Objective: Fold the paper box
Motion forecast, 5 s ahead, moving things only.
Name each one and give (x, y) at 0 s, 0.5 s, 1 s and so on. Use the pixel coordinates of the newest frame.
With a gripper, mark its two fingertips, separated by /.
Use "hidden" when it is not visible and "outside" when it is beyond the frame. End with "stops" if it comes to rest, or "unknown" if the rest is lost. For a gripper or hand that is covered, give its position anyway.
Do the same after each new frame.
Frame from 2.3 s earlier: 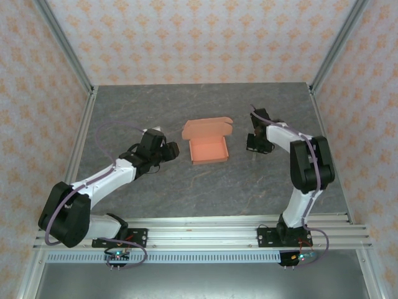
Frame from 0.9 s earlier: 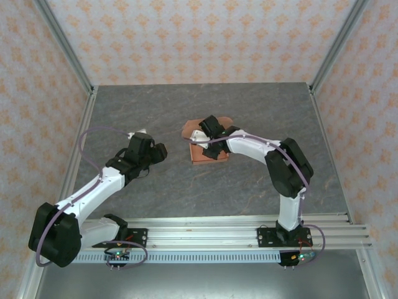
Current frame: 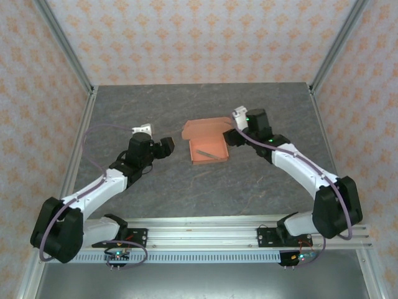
salmon paper box: (208, 140) (208, 140) (208, 140) (208, 140) (208, 136) (208, 136) (207, 137) (207, 139) (207, 143) (208, 147) (207, 149)
thin grey stick: (208, 154) (208, 154) (208, 154) (208, 154) (209, 150) (208, 147) (207, 144) (206, 143) (206, 146) (207, 149) (205, 151)
robot's left gripper: (154, 143)/(170, 140) (165, 134)/(180, 139) (174, 130)/(188, 137) (183, 130)/(188, 133) (186, 130)/(188, 131) (190, 130)/(190, 130) (188, 128)/(188, 128) (188, 132)/(188, 132) (187, 137)/(187, 137) (186, 142)/(187, 142) (185, 147)/(185, 147)
robot's right gripper: (226, 133)/(239, 126) (225, 134)/(236, 128) (224, 131)/(233, 125) (225, 128)/(228, 126) (226, 126)/(227, 126) (227, 126)/(227, 126) (224, 128)/(224, 128) (224, 130)/(224, 130) (223, 133)/(223, 133) (223, 137)/(223, 137) (221, 139)/(221, 139)

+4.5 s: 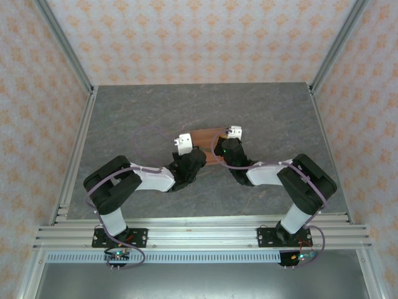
salmon paper box: (208, 147) (207, 149) (207, 151) (204, 152) (201, 153) (197, 147) (197, 147) (195, 149) stops
thin grey stick: (207, 149) (205, 151) (204, 151) (202, 150) (200, 150) (193, 146) (193, 146) (192, 146) hidden hidden hidden
robot's left gripper: (186, 142)/(187, 142) (185, 147)/(185, 147) (185, 149)/(185, 149) (184, 149)/(184, 149) (182, 149)/(182, 149) (177, 149)/(177, 149) (177, 149)/(177, 149) (176, 149)/(176, 149) (175, 153)/(179, 152) (169, 159)/(179, 158) (162, 156)/(175, 155)
robot's right gripper: (223, 137)/(223, 137) (221, 140)/(221, 140) (222, 141)/(222, 141) (221, 142)/(225, 142) (219, 144)/(228, 145) (220, 149)/(234, 149) (215, 110)/(231, 112) (202, 126)/(216, 128) (204, 138)/(217, 141) stops

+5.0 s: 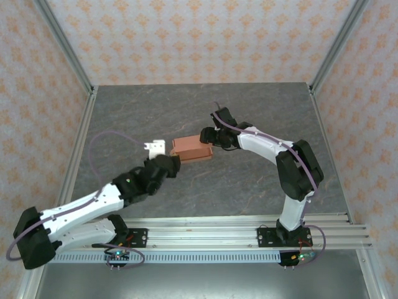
salmon paper box: (192, 149) (193, 149) (194, 150) (193, 150) (192, 150) (192, 149) (193, 153) (195, 154) stops
robot's left gripper: (163, 156)/(176, 156) (164, 148)/(175, 146) (169, 154)/(178, 152) (167, 150)/(177, 148) (165, 136)/(179, 134) (170, 133)/(183, 133) (182, 135)/(195, 137) (181, 144)/(194, 144) (180, 153)/(192, 153) (179, 152)/(190, 151) (179, 149)/(187, 148)
robot's right gripper: (204, 138)/(216, 140) (205, 142)/(217, 144) (205, 146)/(216, 146) (204, 144)/(216, 144) (211, 148)/(224, 146) (207, 162)/(219, 159) (209, 163)/(220, 161) (206, 170)/(217, 169) (207, 161)/(214, 163) (208, 157)/(211, 159) (208, 156)/(209, 157)

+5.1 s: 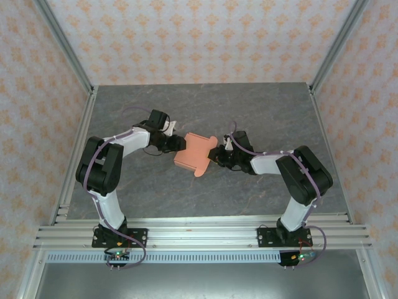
salmon paper box: (196, 154) (197, 153) (196, 149) (196, 145) (196, 143) (197, 142) (197, 142) stops
robot's left gripper: (178, 149)/(185, 148) (180, 148)/(184, 148) (183, 147)/(185, 146) (184, 146)/(186, 145) (185, 152)/(188, 151) (170, 148)/(178, 145) (166, 162)/(183, 170) (175, 155)/(192, 165) (184, 150)/(198, 159) (187, 148)/(197, 154) (190, 149)/(197, 154)
robot's right gripper: (208, 156)/(209, 157) (208, 155)/(209, 156) (209, 150)/(209, 150) (206, 143)/(206, 143) (199, 139)/(199, 139) (199, 138)/(199, 138) (198, 136)/(198, 136) (198, 136)/(198, 136) (198, 136)/(198, 136) (198, 136)/(198, 136) (199, 134)/(203, 137)

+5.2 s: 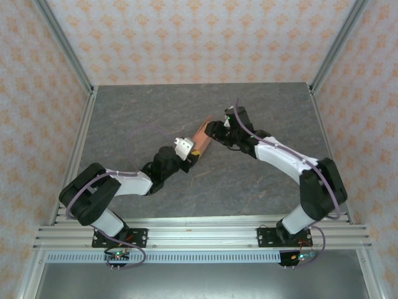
salmon paper box: (200, 139) (213, 135) (211, 143) stops
robot's left gripper: (191, 146)/(198, 151) (200, 137)/(204, 144) (197, 140)/(199, 146) (198, 144)/(198, 150) (198, 144)/(198, 151) (198, 143)/(198, 150) (198, 141)/(198, 147) stops
robot's right gripper: (206, 130)/(213, 133) (233, 124)/(243, 124) (235, 134)/(243, 129) (231, 138)/(238, 132) (232, 140)/(235, 136) (233, 137)/(233, 137) (232, 134)/(232, 134) (232, 135)/(232, 135) stops

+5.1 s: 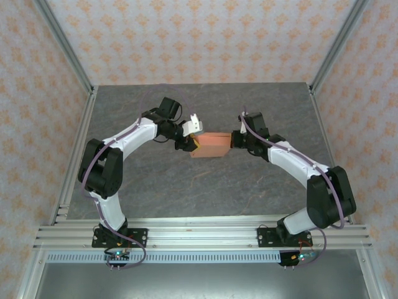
robot's left gripper: (198, 140)/(199, 146) (198, 140)/(199, 147) (198, 141)/(199, 147) (198, 141)/(199, 147) (198, 141)/(199, 148) (194, 140)/(196, 150) (192, 138)/(195, 149) (186, 138)/(190, 149) (187, 133)/(193, 141) (192, 133)/(194, 136) (193, 135)/(193, 135)

